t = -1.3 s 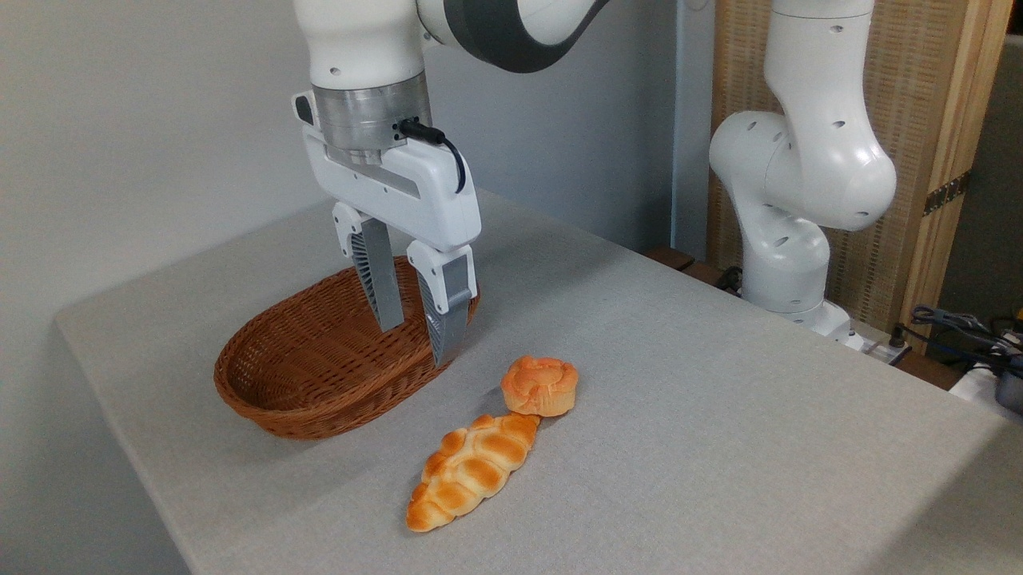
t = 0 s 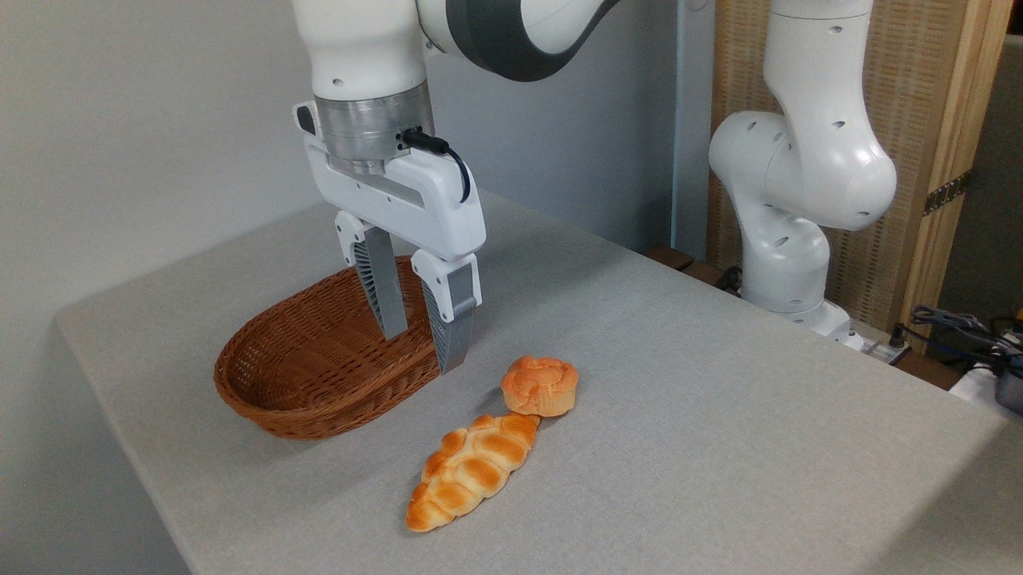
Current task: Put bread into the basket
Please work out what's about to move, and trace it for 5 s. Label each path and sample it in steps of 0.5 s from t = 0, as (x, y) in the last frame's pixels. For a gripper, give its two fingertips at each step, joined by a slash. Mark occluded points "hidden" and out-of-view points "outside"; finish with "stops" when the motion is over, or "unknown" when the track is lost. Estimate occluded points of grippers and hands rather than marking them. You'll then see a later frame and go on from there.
long braided bread: (472, 470) (472, 470) (472, 470) (472, 470) (472, 470) (472, 470) (469, 466) (468, 466) (467, 468) (438, 448) (366, 392)
robot gripper: (396, 334)/(449, 369) (398, 336)/(452, 372) (401, 339)/(456, 374) (420, 355)/(481, 393) (430, 413)/(489, 453) (438, 445)/(496, 484) (440, 452)/(496, 490) (440, 453)/(489, 488) (441, 453)/(480, 484) (415, 431)/(446, 459) (348, 375)/(375, 401)

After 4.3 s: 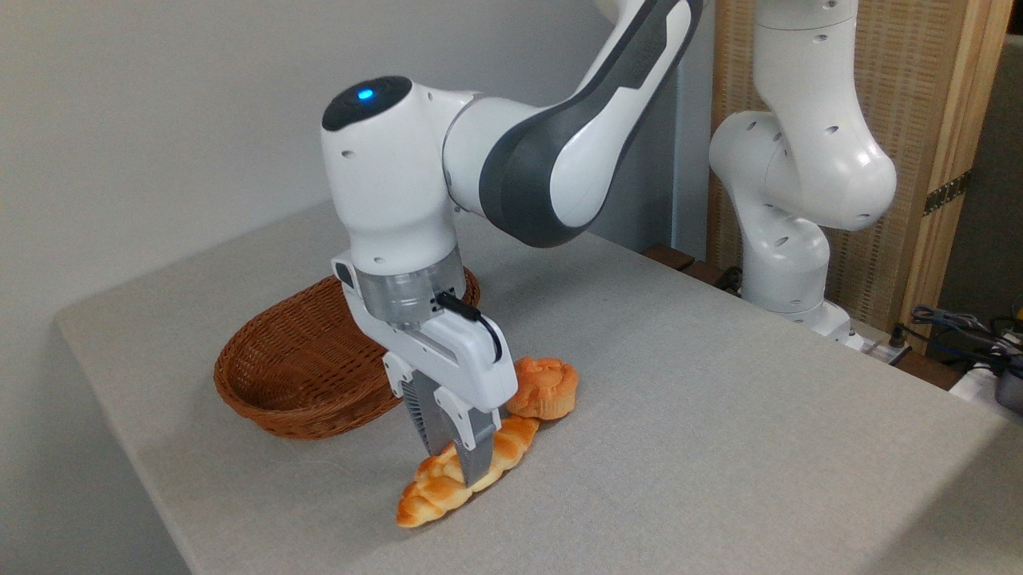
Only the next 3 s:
long braided bread: (467, 470) (395, 414) (323, 359) (324, 335) (342, 357) (356, 379) (356, 379)
robot gripper: (441, 454)/(475, 482) (375, 398)/(404, 424) (309, 342)/(332, 366) (304, 317)/(334, 343) (300, 305)/(342, 343) (322, 331)/(371, 372) (353, 358)/(404, 399)

